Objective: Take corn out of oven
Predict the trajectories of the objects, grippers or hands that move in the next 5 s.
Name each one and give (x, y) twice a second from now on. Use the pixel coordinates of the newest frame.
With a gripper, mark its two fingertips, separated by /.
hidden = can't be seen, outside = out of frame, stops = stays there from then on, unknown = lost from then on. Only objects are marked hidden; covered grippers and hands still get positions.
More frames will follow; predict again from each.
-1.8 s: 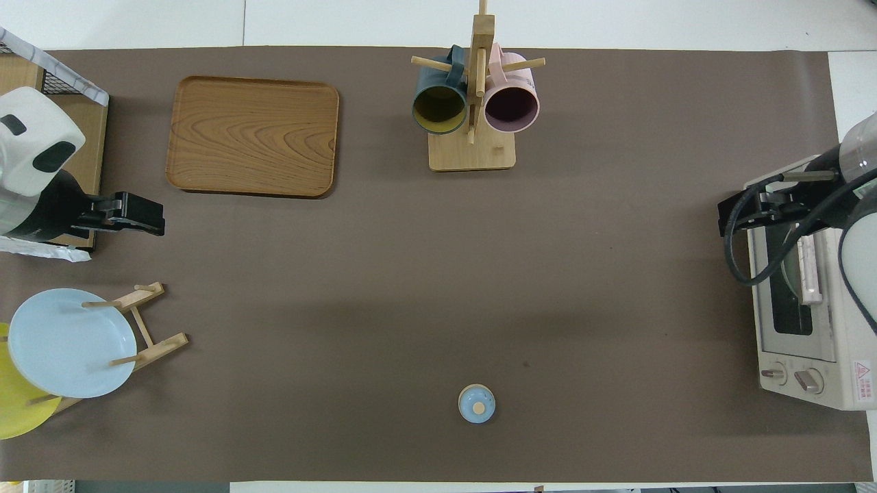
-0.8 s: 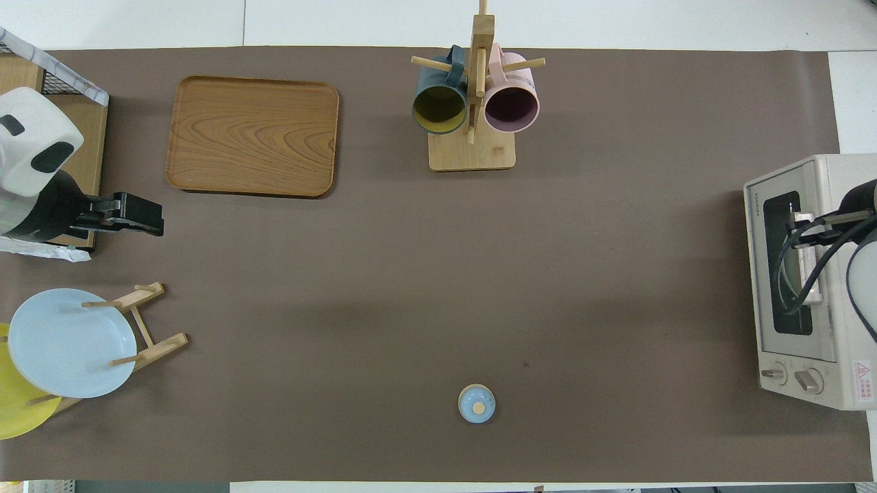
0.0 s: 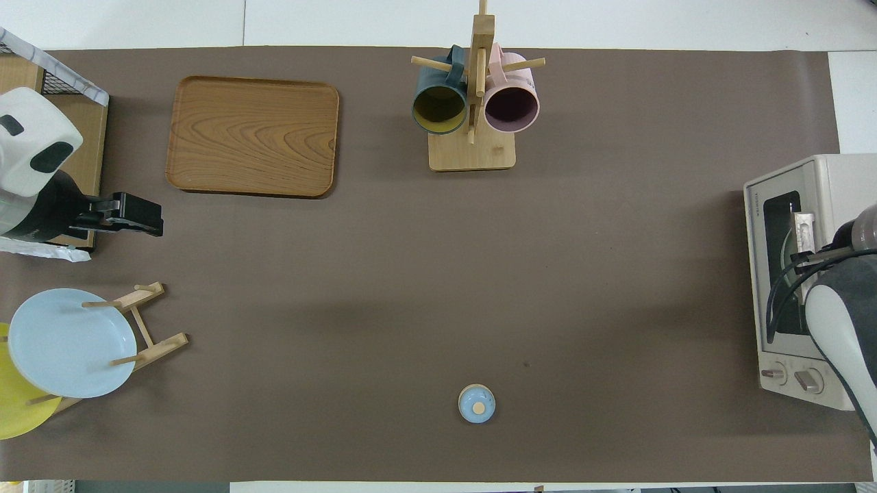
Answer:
toaster oven door: (791, 260) (787, 260) (767, 260) (742, 263) (717, 267) stops
light green plate: (819, 264) (819, 264) (819, 264) hidden hidden (819, 264) (819, 264) hidden hidden (779, 258) (780, 263)
robot's right gripper: (817, 263)/(816, 263) (814, 263)/(813, 264) (769, 264)/(768, 265) (717, 266)/(717, 266) (667, 269)/(667, 269) (657, 271)/(656, 271) (641, 266)/(641, 266) (707, 264)/(683, 266) (739, 270)/(716, 271) (738, 278)/(717, 278) (742, 285)/(727, 285)

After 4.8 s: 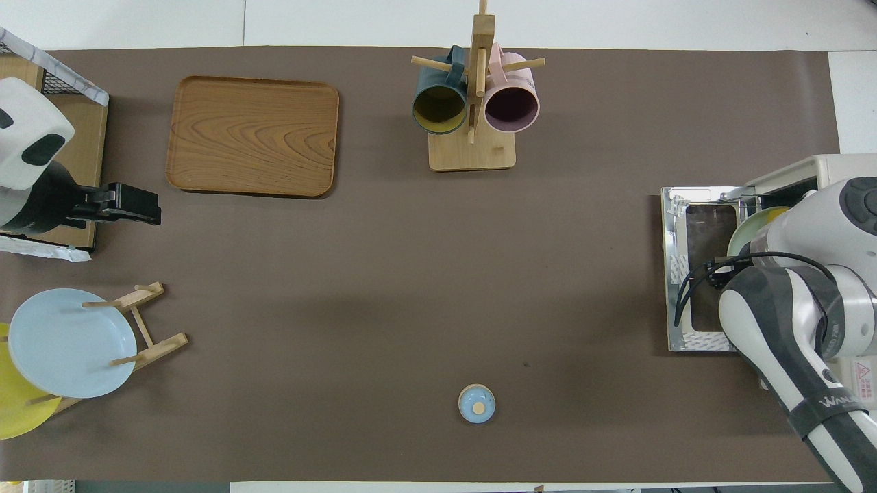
light green plate: (777, 257) (784, 268) hidden hidden (578, 286) (490, 284) (480, 286) stops
yellow corn cob: (780, 257) hidden hidden hidden (589, 289) (503, 286) (493, 290) (486, 288) stops
robot's left gripper: (152, 213)/(80, 218) (154, 212)/(83, 217) (154, 211)/(84, 216) (153, 212)/(83, 215) (134, 214)/(66, 216) (129, 221)/(63, 220) (120, 222)/(56, 221) (125, 223)/(63, 221) (148, 220)/(87, 216) (263, 230)/(209, 219) (395, 242)/(342, 234)
robot's right gripper: (738, 282)/(718, 283) (736, 284)/(732, 284) (720, 284)/(718, 284) (659, 286)/(657, 286) (522, 301)/(520, 301) (444, 288)/(442, 288) (432, 292)/(431, 292) (436, 284)/(424, 283) (483, 254)/(467, 253) (614, 250)/(595, 251) (726, 259)/(694, 263)

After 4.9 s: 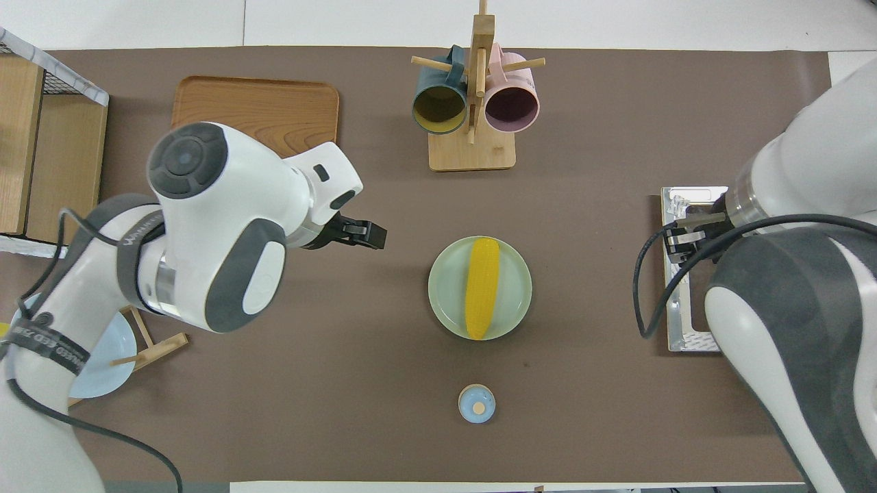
yellow corn cob: (481, 288) (481, 288) (481, 288) (481, 288) (481, 288) (451, 272) (384, 237) (278, 189) (244, 147) (239, 130) (240, 125)
robot's left gripper: (373, 238)/(321, 229) (466, 267)/(416, 261) (499, 277)/(450, 270) (505, 280)/(457, 273) (507, 286)/(460, 280) (496, 279)/(468, 277) (427, 242)/(395, 243) (288, 182)/(258, 185) (255, 140)/(228, 145) (252, 127)/(226, 131) (253, 121)/(227, 126)
robot's right gripper: (714, 255)/(683, 259) (728, 263)/(708, 264) (736, 249)/(704, 252) (764, 231)/(692, 241) (772, 232)/(698, 242) (773, 232)/(699, 242) (782, 232)/(708, 241) (781, 233)/(707, 241) (775, 236)/(701, 245) stops

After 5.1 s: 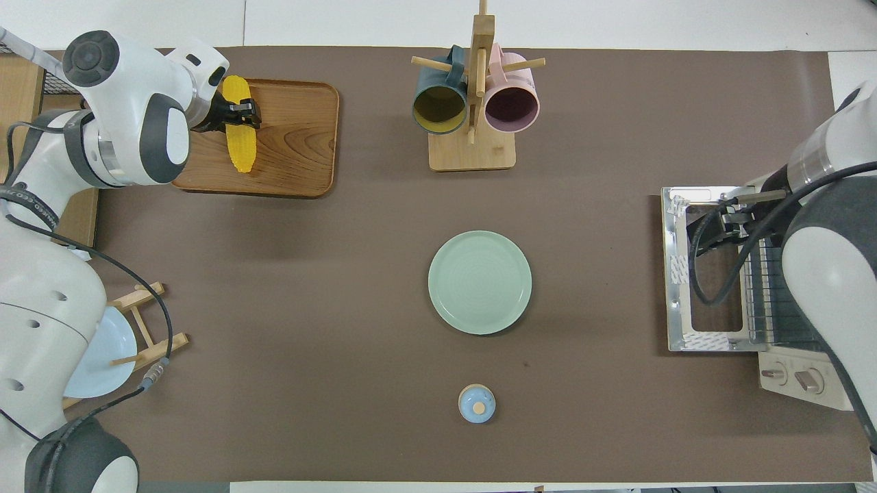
toaster oven door: (711, 268) (711, 268) (711, 268) (711, 268) (711, 268) (711, 268) (711, 268) (715, 267) (748, 261) (782, 260) (790, 260)
robot's left gripper: (252, 121)/(226, 125) (256, 118)/(213, 124) (228, 102)/(178, 110) (172, 111)/(111, 121) (130, 168)/(58, 178) (135, 223)/(62, 232) (132, 218)/(60, 227) (131, 224)/(57, 232) (133, 223)/(59, 230) (132, 220)/(59, 227) (130, 216)/(56, 220)
robot's right gripper: (772, 239)/(699, 248) (749, 250)/(696, 257) (656, 281)/(655, 281) (625, 296)/(624, 296) (640, 301)/(639, 301) (650, 308)/(649, 308) (660, 309)/(659, 309) (668, 309)/(668, 309) (730, 285)/(729, 285) (808, 282)/(808, 283) (817, 278)/(816, 278)

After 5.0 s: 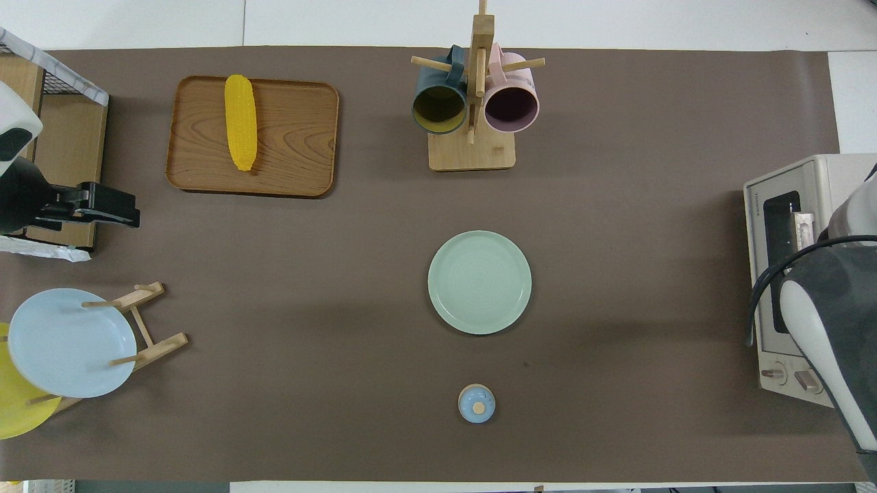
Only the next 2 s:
robot's right gripper: (815, 277)/(814, 277) (783, 256)/(783, 256) (752, 243)/(733, 246) (787, 244)/(715, 252) (798, 242)/(723, 250)

